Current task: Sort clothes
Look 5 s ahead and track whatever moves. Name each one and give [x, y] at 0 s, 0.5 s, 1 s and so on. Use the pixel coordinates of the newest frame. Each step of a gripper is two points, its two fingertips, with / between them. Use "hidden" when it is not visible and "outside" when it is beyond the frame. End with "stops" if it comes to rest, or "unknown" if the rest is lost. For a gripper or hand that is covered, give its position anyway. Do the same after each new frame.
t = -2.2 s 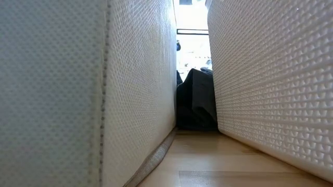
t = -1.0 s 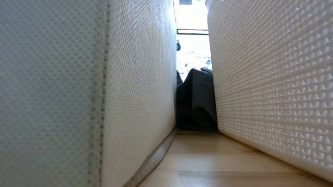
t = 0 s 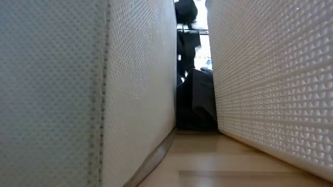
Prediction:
black garment: [193, 102] [193, 99] [187, 44] hidden hidden hidden hidden hidden hidden hidden hidden
black robot gripper: [180, 77]/[190, 76] [182, 65]/[187, 64] outside outside outside outside outside outside outside outside outside

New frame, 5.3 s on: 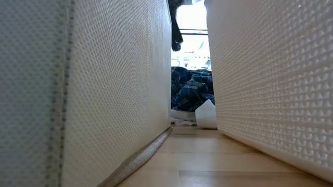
blue plaid shirt: [194, 89] [193, 94] [194, 92] [191, 54] [188, 52] [188, 51] [188, 50] stops
black robot gripper: [169, 48]/[178, 49] [173, 87]/[186, 85] [183, 89]/[187, 89] outside outside outside outside outside outside outside outside

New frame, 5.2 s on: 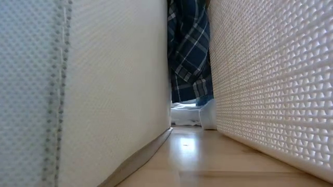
blue plaid shirt: [188, 47] [185, 34] [185, 34] [185, 34] [185, 33] [183, 25] [183, 19] [181, 21] [181, 21] [181, 21] [176, 25]

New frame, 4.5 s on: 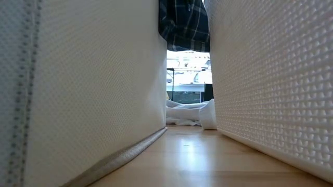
cream fabric bin: [74, 86] [74, 86] [71, 85] [69, 83] [66, 82] [64, 80] [64, 80] [65, 81] [71, 82] [102, 92] [95, 89]
blue plaid shirt: [181, 21] [176, 25] [168, 28] [160, 31] [152, 33] [143, 30] [139, 17] [138, 5] hidden hidden hidden

